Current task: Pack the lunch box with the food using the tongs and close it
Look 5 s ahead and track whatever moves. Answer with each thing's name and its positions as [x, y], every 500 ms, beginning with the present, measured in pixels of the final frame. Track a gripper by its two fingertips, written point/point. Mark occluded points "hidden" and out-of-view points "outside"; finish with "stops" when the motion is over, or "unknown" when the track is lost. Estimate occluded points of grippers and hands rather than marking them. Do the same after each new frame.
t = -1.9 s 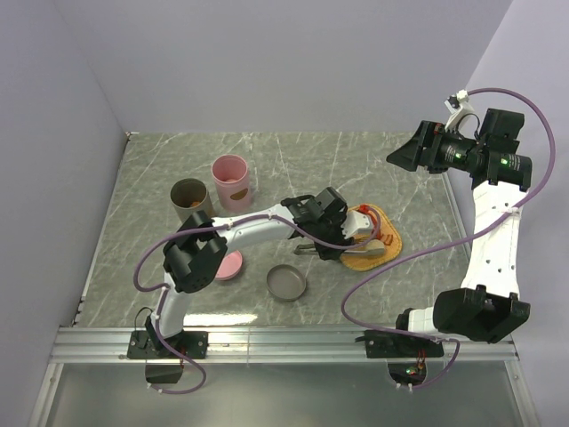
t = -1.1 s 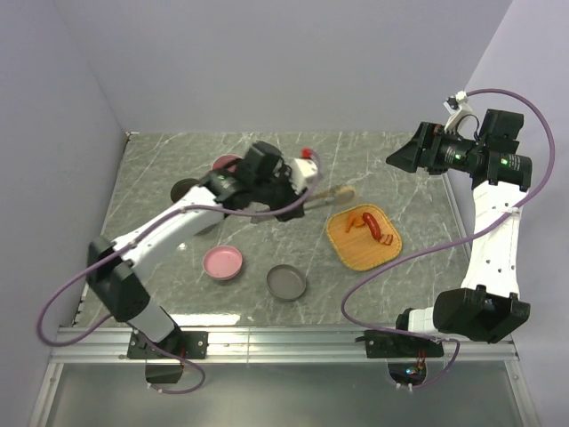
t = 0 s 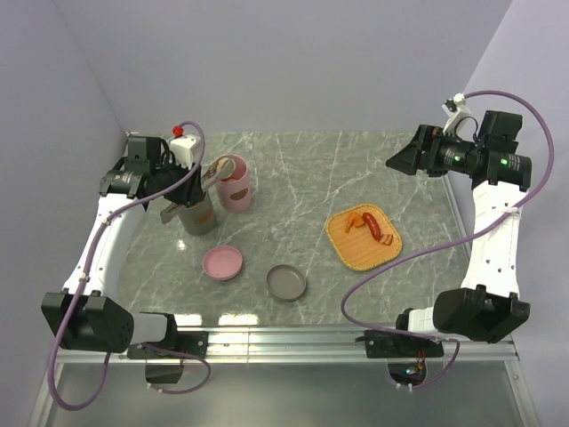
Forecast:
metal tongs: [197, 189] [201, 184] [231, 185] [294, 209] [320, 216] [321, 220] [324, 225] [324, 229] [325, 229] [325, 225] [324, 218]
round cream bun: [226, 166] [228, 174] [231, 182] stops
robot's left gripper: [193, 193]/[204, 197] [192, 191]/[207, 197] [234, 181]/[247, 195] [294, 213]/[302, 227] [314, 213]/[321, 228] [317, 218]/[323, 233] [320, 222]/[325, 237] [321, 226]/[327, 240] [320, 227]/[325, 239] [320, 225]/[325, 236] [322, 224]/[327, 234]

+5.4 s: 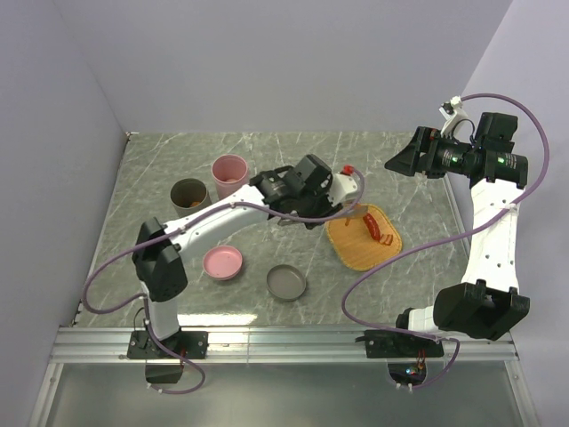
metal tongs: [322, 214] [261, 189] [198, 194] [171, 209] [171, 210] [180, 205] [227, 199] [291, 208] [333, 204] [345, 212] [353, 228]
orange chicken wing: [356, 213] [293, 172] [224, 167] [191, 184] [190, 193] [195, 206] hidden hidden hidden [195, 206] [195, 206]
robot's left gripper: [317, 211]/[322, 222] [248, 166]/[257, 175] [181, 179]/[193, 185] [162, 211]/[175, 216] [159, 212]/[174, 217] [164, 197]/[184, 205] [228, 194]/[242, 209] [291, 210]/[298, 228] [330, 200]/[332, 217] [339, 207]/[344, 223] [349, 218]/[355, 235]

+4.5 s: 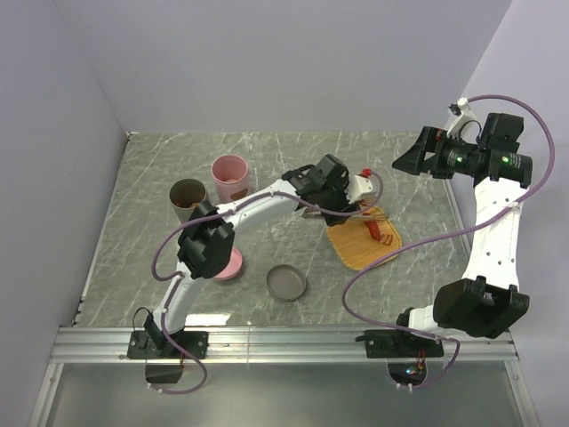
metal tongs: [345, 212] [353, 228] [342, 235] [342, 231] [350, 224] [359, 231] [358, 234] [348, 235] [341, 231] [347, 233] [347, 235]
robot's left gripper: [339, 207]/[344, 223] [349, 218]/[355, 235] [333, 224]/[339, 241] [329, 221]/[335, 238] [346, 225]/[350, 231] [359, 236]/[362, 240] [355, 242]/[358, 246] [336, 244]/[339, 247] [334, 232]/[341, 241] [337, 234]/[345, 243] [336, 233]/[345, 244]

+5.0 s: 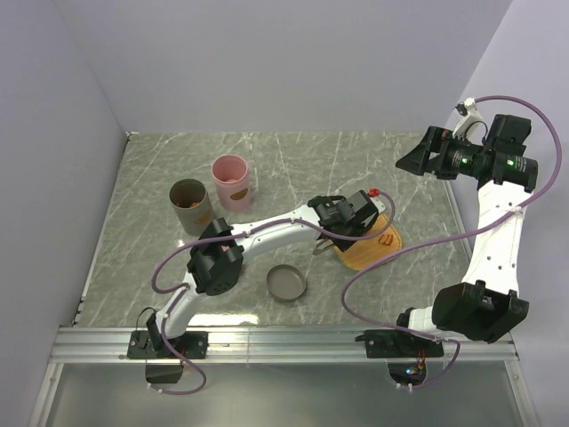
metal tongs: [347, 235] [347, 240] [340, 240] [339, 226] [328, 216] [290, 202] [213, 193] [169, 204] [171, 213] [175, 218] [173, 220]
red sausage: hidden hidden hidden [365, 214] [356, 204] [319, 181] [236, 157] [186, 161] [185, 179] [193, 192] [192, 195]
robot's left gripper: [336, 234]/[345, 244] [335, 239]/[345, 251] [332, 241]/[337, 248] [332, 229]/[338, 235] [322, 218]/[328, 224] [291, 189]/[298, 194] [197, 176]/[206, 178] [160, 207]/[170, 209] [162, 217]/[172, 220] [168, 217]/[177, 219] [167, 220]/[176, 223]

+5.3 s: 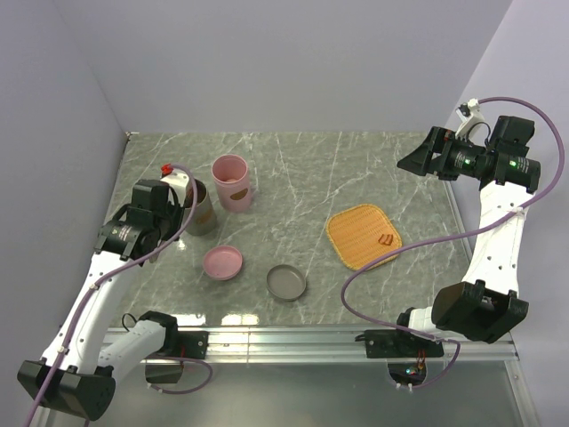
metal tongs: [173, 222] [173, 219] [188, 196] [276, 204] [337, 228] [369, 249] [368, 254] [368, 256] [368, 258] [366, 257] [355, 247]
robot's left gripper: [167, 223]/[176, 225] [164, 222]/[179, 225] [176, 196]/[193, 203] [270, 200]/[281, 213] [334, 228]/[346, 238] [359, 250]/[371, 260] [355, 251]/[367, 261] [355, 252]/[368, 262] [356, 256]/[368, 266] [357, 258]/[367, 266] [349, 247]/[357, 254]
robot's right gripper: [399, 163]/[420, 167] [399, 163]/[420, 167] [399, 163]/[420, 167] [402, 157]/[425, 161] [414, 143]/[441, 147] stops

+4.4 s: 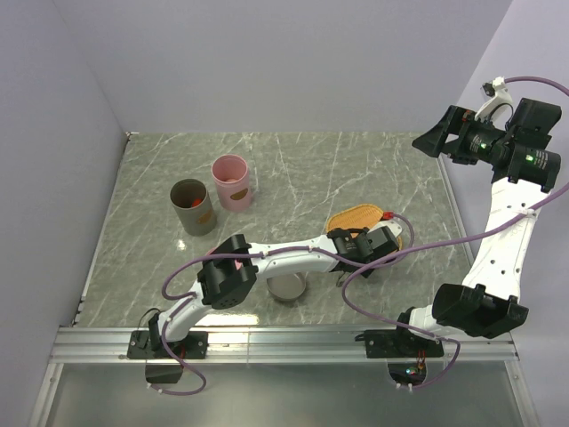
metal tongs: [367, 259] [356, 249] [345, 238] [318, 219] [274, 195] [205, 189] [174, 215] [178, 221] [175, 212] [207, 182] [294, 201]
small striped bacon piece: hidden hidden hidden hidden [299, 166] [224, 156] [189, 170] hidden hidden hidden hidden
robot's left gripper: [357, 258]/[367, 266] [350, 250]/[358, 257] [341, 242]/[349, 248] [321, 229]/[329, 235] [270, 193]/[280, 197] [196, 194]/[208, 197] [165, 216]/[178, 218] [165, 222]/[179, 225] [164, 215]/[180, 218] [206, 177]/[221, 186] [310, 202]/[319, 214]

